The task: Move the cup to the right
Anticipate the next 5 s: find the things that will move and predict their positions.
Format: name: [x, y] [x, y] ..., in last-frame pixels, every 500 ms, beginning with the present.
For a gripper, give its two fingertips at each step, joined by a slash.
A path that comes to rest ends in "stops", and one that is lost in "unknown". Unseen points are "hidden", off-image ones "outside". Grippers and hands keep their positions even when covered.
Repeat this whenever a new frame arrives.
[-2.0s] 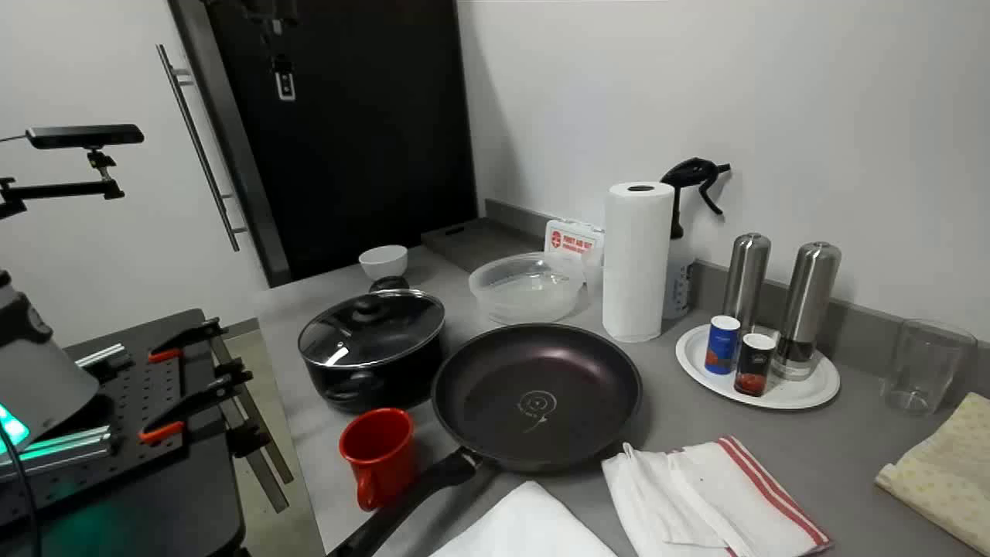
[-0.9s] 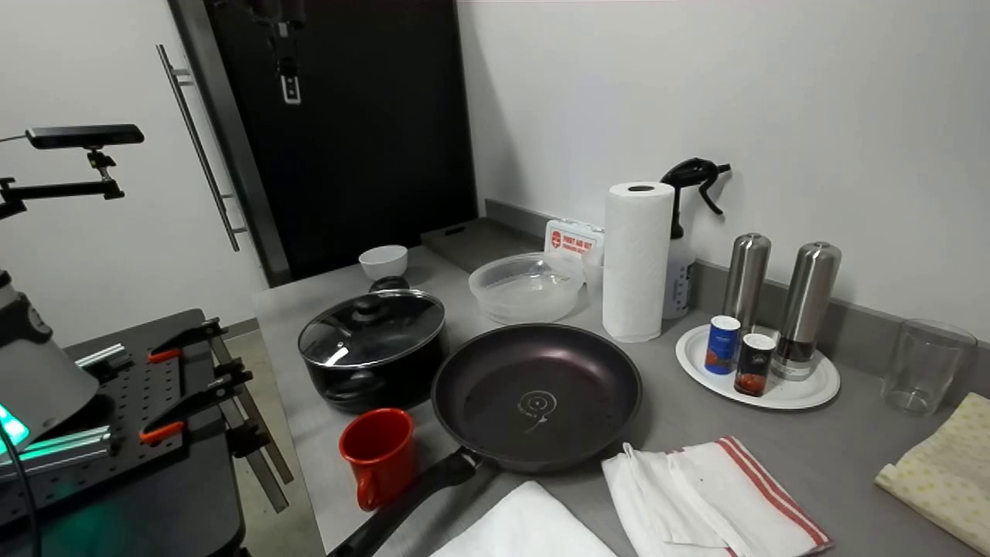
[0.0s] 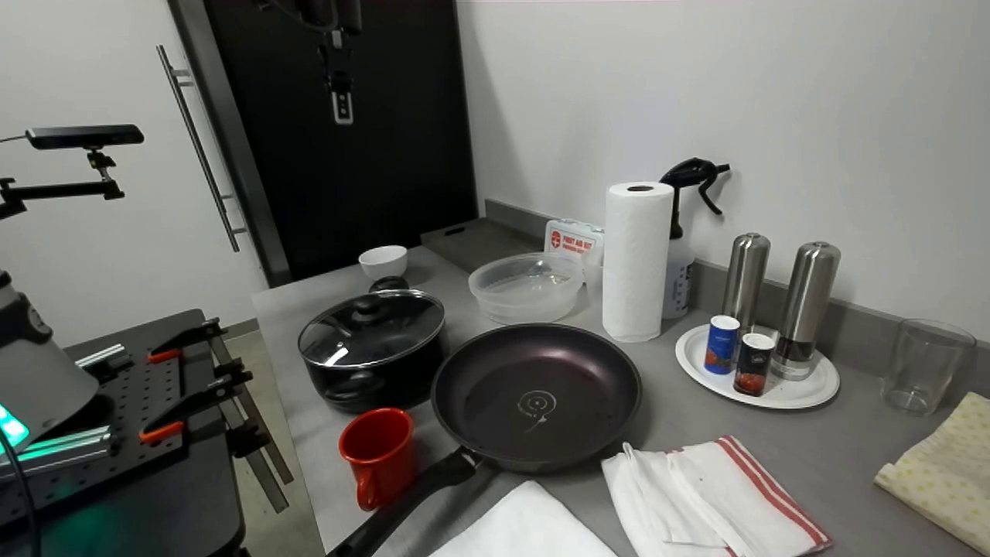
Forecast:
gripper: [348, 122]/[344, 123] [367, 161]/[357, 158] [381, 219]/[368, 214] [406, 286]/[387, 271] [423, 334]/[399, 309] [426, 367]/[401, 334] [414, 363]/[399, 323] [401, 371]/[403, 325] [394, 383]/[416, 336] [384, 406]/[418, 360] [379, 417]/[416, 373]

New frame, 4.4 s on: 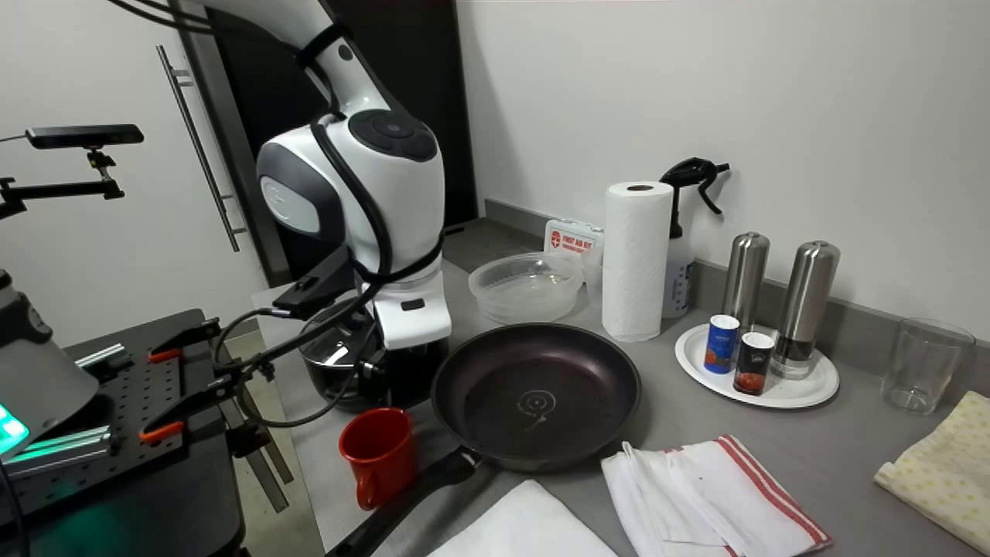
red mug: [379, 456] [379, 456] [379, 456] [379, 456] [384, 447] [386, 447] [384, 450] [377, 439] [379, 413] [410, 348] [440, 283]
gripper: [385, 403]/[418, 356] [379, 414]/[416, 370] [379, 429]/[418, 386] [388, 434]/[416, 402] [403, 422]/[408, 416] [405, 422]/[408, 418] [406, 426]/[410, 423] [401, 415]/[404, 411] [392, 391]/[395, 387] [405, 348]/[407, 345] [439, 279]/[439, 277]

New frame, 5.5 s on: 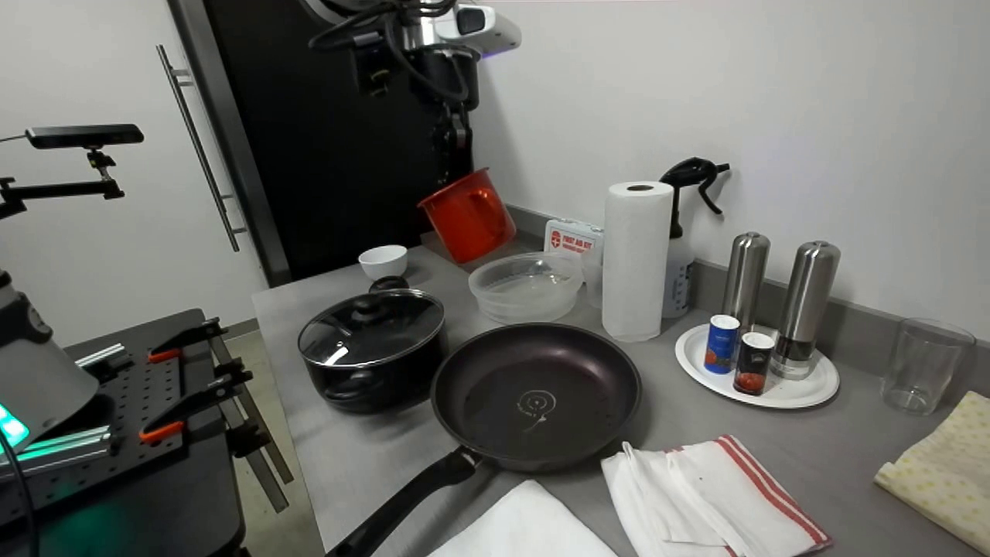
red mug: [469, 217] [478, 186] [478, 187] [478, 198] [480, 215] [472, 240] [469, 265] [460, 281] [457, 288] [456, 290] [452, 301]
gripper: [462, 217]/[461, 217] [465, 188]/[463, 189] [464, 190]/[461, 190] [462, 200]/[459, 200] [464, 216]/[461, 216] [456, 239]/[453, 239] [452, 262]/[449, 262] [444, 279]/[441, 278] [441, 287]/[438, 287] [441, 288]/[438, 287] [435, 297]/[432, 297]

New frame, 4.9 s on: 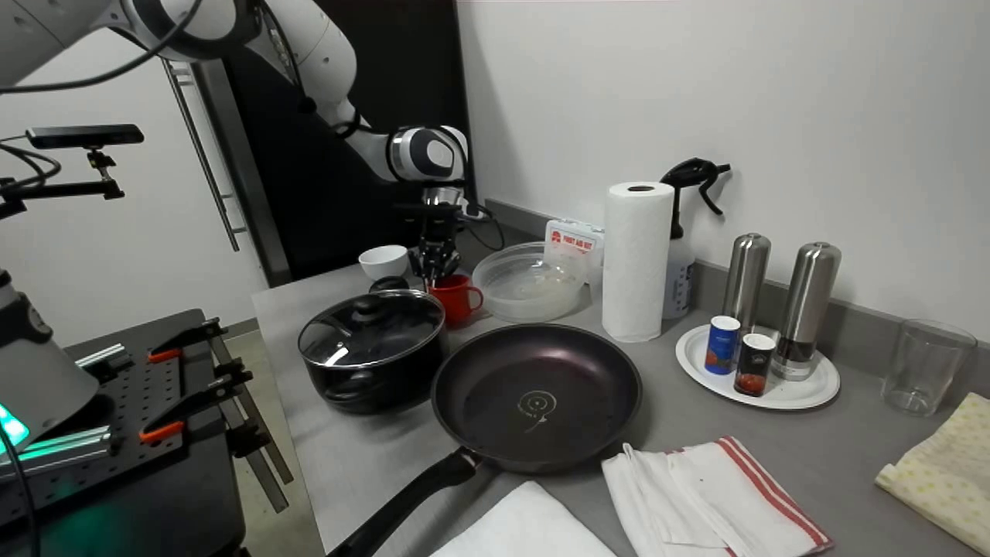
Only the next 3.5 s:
gripper: [436, 296]/[433, 295] [438, 298]/[435, 298] [442, 300]/[439, 300] [445, 302]/[442, 301] [453, 303]/[437, 301] [464, 299]/[430, 294] [470, 290]/[433, 286] [476, 266]/[439, 265]

